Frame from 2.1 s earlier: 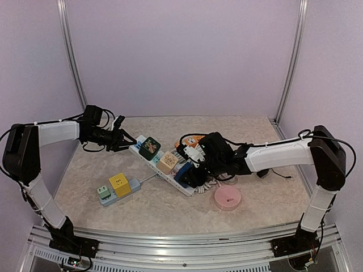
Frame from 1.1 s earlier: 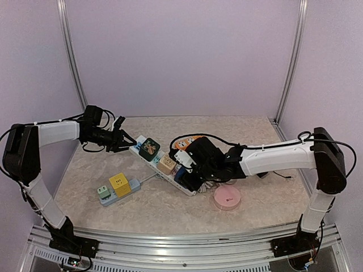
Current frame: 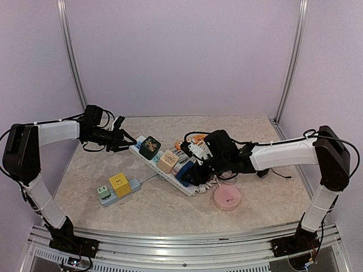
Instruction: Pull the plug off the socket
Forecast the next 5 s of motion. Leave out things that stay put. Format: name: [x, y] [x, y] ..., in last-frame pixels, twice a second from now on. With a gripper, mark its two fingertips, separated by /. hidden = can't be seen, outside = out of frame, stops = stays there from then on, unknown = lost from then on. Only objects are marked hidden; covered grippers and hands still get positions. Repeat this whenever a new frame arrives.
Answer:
blue cube adapter: [185, 174] [185, 174] [184, 174] [184, 174] [184, 172] [185, 172] [186, 167] [190, 150] [221, 128] [247, 133] [253, 142]
robot's right gripper: [182, 177]/[191, 169] [182, 177]/[191, 170] [181, 178]/[191, 168] [179, 180]/[189, 168] [180, 177]/[190, 168] [182, 175]/[191, 167] [179, 168]/[190, 158] [182, 155]/[195, 145] [220, 127]/[234, 121] [243, 137]/[255, 135] [246, 143]/[258, 141]

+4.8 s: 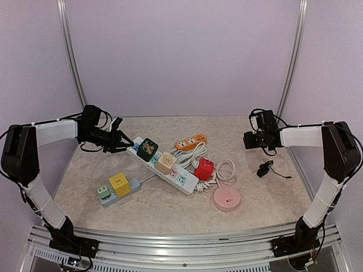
blue cube adapter: [253, 140] [254, 146] [254, 149] [255, 150] [257, 158] stops
robot's right gripper: [245, 141]/[257, 139] [247, 146]/[258, 145] [248, 148]/[259, 147] [247, 149]/[260, 148] [245, 148]/[264, 147] [228, 132]/[247, 125] [183, 153]/[197, 135] [165, 166]/[178, 147] [159, 171]/[171, 153] [160, 169]/[168, 158] [160, 169]/[168, 158]

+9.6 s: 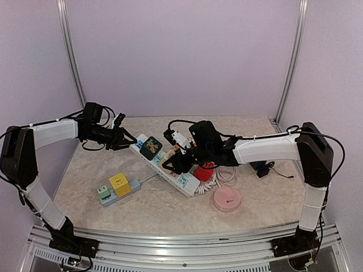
beige cube adapter: [170, 162] [169, 162] [169, 162] [169, 161] [170, 161] [170, 161] [170, 162] [171, 156] [180, 151] [221, 141] [244, 150]
robot's right gripper: [164, 164]/[172, 157] [163, 166]/[172, 157] [162, 167]/[172, 157] [164, 165]/[172, 156] [165, 164]/[173, 157] [166, 163]/[174, 156] [165, 165]/[174, 156] [165, 158]/[175, 148] [169, 154]/[180, 143] [217, 143]/[230, 137] [241, 152]/[253, 151]

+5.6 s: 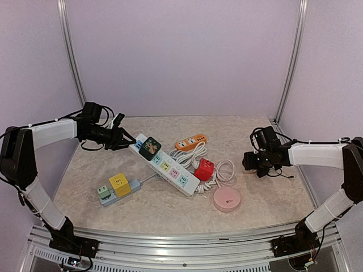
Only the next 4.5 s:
beige cube adapter: [251, 163] [251, 165] [251, 167] [251, 177] [250, 184] stops
robot's right gripper: [244, 162]/[256, 162] [245, 164]/[256, 164] [245, 165]/[257, 165] [243, 164]/[261, 164] [234, 145]/[252, 141] [182, 151]/[198, 136] [154, 156]/[169, 137] [147, 157]/[162, 139] [146, 155]/[155, 144] [146, 154]/[156, 143]

